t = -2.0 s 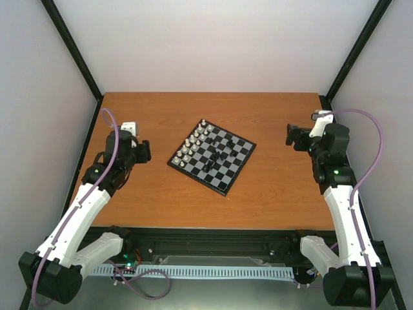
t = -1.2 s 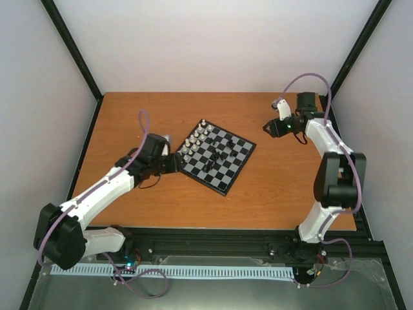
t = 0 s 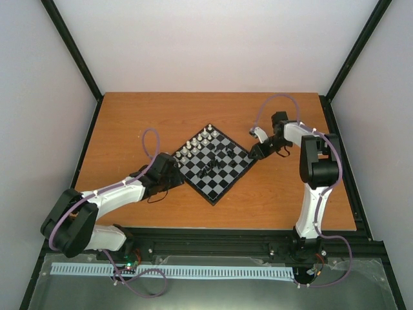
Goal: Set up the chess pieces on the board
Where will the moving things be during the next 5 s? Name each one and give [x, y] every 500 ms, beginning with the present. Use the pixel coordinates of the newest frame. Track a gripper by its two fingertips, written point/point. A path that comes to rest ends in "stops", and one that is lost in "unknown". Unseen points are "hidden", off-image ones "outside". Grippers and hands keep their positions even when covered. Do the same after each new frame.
chessboard: [212, 163] [211, 169] [211, 169] [213, 169] [214, 173] [215, 179] [216, 185] stops
tall black chess piece: [212, 163] [209, 170] [209, 170] [211, 170] [211, 173] [211, 179] [211, 185] stops
black pawn: [218, 150] [223, 158] [223, 158] [225, 158] [224, 161] [226, 171] [228, 180] stops
black chess piece: [232, 164] [229, 175] [229, 175] [231, 177] [231, 184] [229, 192] [228, 201] stops
black chess piece: [230, 152] [230, 164] [230, 164] [233, 166] [234, 172] [235, 181] [235, 190] stops
left gripper: [184, 177]/[182, 180] [182, 174]/[181, 178] [183, 174]/[182, 178] [185, 172]/[184, 175] [186, 171]/[185, 174] [188, 171]/[186, 174] [189, 172]/[188, 175] [183, 153]/[177, 155] [179, 154]/[171, 155] [176, 152]/[168, 152] [171, 152]/[163, 152]
right gripper: [248, 155]/[250, 158] [250, 163]/[252, 165] [245, 154]/[247, 156] [243, 160]/[245, 162] [245, 170]/[247, 172] [247, 180]/[249, 182] [249, 190]/[251, 192] [257, 172]/[261, 171] [257, 168]/[264, 161] [255, 169]/[261, 162] [240, 176]/[244, 170]

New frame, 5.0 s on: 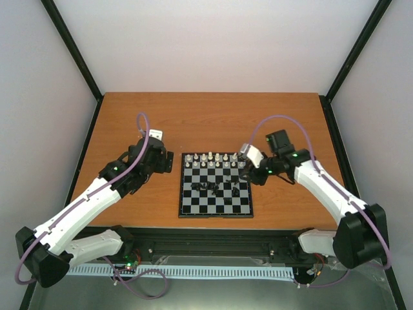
tall black chess piece: [211, 185] [211, 185] [211, 185] [211, 185] [211, 176] [217, 184] [217, 196] [214, 206] [212, 208] stops
left gripper: [171, 152]/[163, 152] [161, 149]/[155, 149] [159, 148]/[153, 148] [159, 148]/[152, 148] [159, 148]/[153, 148] [160, 149]/[154, 149] [160, 150]/[154, 150] [161, 150]/[154, 150] [161, 150]/[154, 150] [161, 151]/[154, 151] [163, 153]/[156, 153]
right gripper: [240, 176]/[245, 170] [216, 186]/[220, 181] [207, 187]/[212, 183] [209, 186]/[213, 184] [209, 176]/[213, 174] [215, 184]/[219, 182] [215, 196]/[219, 194] [212, 206]/[216, 204] [209, 207]/[214, 205] [208, 207]/[214, 204] [211, 201]/[217, 198]

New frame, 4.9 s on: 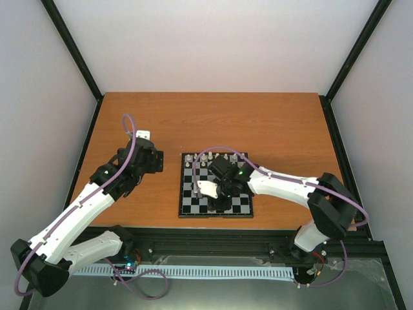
black pawn: hidden [228, 181] [228, 181] [228, 181] [228, 181] [228, 181] [228, 181] [232, 183] [239, 187] [245, 192] [246, 200]
left gripper: [161, 151]/[155, 151] [174, 162]/[163, 162] [181, 172]/[172, 170] [185, 178]/[179, 175] [184, 178]/[179, 175] [185, 178]/[179, 175] [185, 179]/[179, 176] [184, 178]/[177, 175] [181, 176]/[173, 174] [179, 174]/[169, 174] [179, 174]/[169, 174]
right gripper: [208, 206]/[214, 203] [225, 176]/[230, 171] [224, 177]/[229, 173] [219, 179]/[224, 174] [220, 175]/[225, 173] [224, 175]/[229, 178] [225, 176]/[229, 179] [230, 180]/[233, 181] [237, 185]/[240, 185] [244, 192]/[247, 190] [245, 200]/[248, 198]

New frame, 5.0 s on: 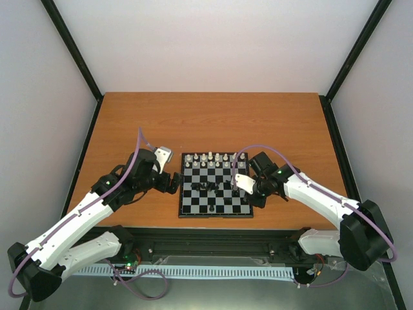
black chess piece: [228, 201] [228, 201] [228, 201] [228, 201] [228, 201] [228, 201] [226, 191] [229, 181] [230, 177] [229, 176] [229, 174]
left gripper: [179, 174]/[169, 174] [179, 174]/[169, 174] [179, 174]/[169, 174] [178, 174]/[169, 174] [178, 175]/[168, 175] [179, 175]/[167, 175] [180, 172]/[171, 171] [194, 165]/[191, 172] [210, 163]/[209, 171] [224, 165]/[223, 173] [230, 168]/[228, 175]
right gripper: [245, 200]/[248, 198] [244, 201]/[247, 199] [242, 201]/[247, 198] [237, 201]/[242, 198] [231, 201]/[235, 197] [227, 201]/[230, 198] [224, 192]/[228, 189] [228, 182]/[230, 179] [228, 179]/[231, 176] stops

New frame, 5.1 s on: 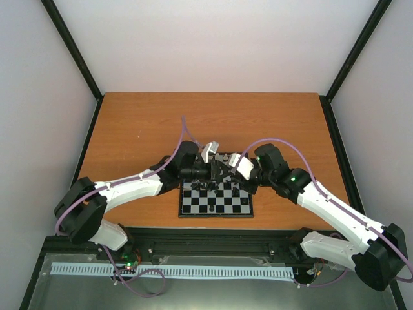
black chess piece: [229, 174] [228, 174] [208, 192] [201, 204] [198, 207] [194, 207] stops
left gripper: [231, 169]/[229, 175] [230, 172]/[228, 175] [210, 191]/[206, 193] [203, 204]/[199, 205] [200, 208]/[196, 209] [196, 208]/[192, 209] [197, 208]/[192, 209] [197, 195]/[193, 201] [191, 170]/[188, 183] [172, 165]/[158, 170] [153, 154]/[124, 154]
right gripper: [228, 176]/[231, 173] [230, 177]/[234, 172] [238, 176]/[243, 171] [238, 176]/[243, 170] [238, 176]/[243, 170] [238, 176]/[243, 170] [238, 176]/[243, 170] [237, 178]/[242, 173] [234, 182]/[239, 177] [234, 184]/[238, 180] [234, 188]/[238, 184]

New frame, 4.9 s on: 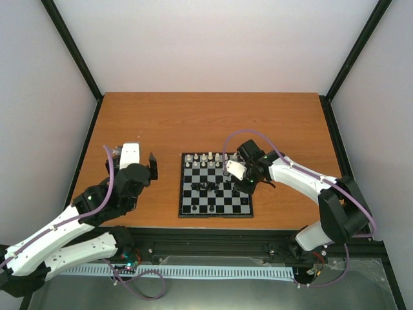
black chess piece: [235, 190] [235, 190] [235, 190] [237, 191] [240, 192] [247, 202] [248, 207] stops
left gripper: [152, 153]/[120, 154] [159, 155]/[138, 155] [166, 157]/[156, 157] [167, 161]/[159, 162] [166, 167]/[156, 169] stops
right gripper: [234, 188]/[238, 184] [233, 189]/[238, 186] [233, 190]/[237, 187] [235, 191]/[239, 188] [238, 192]/[242, 189] [246, 202]/[249, 199] [247, 207]/[250, 205] [244, 207]/[248, 204] [243, 207]/[248, 204] [238, 196]/[243, 192] [235, 193]/[240, 190]

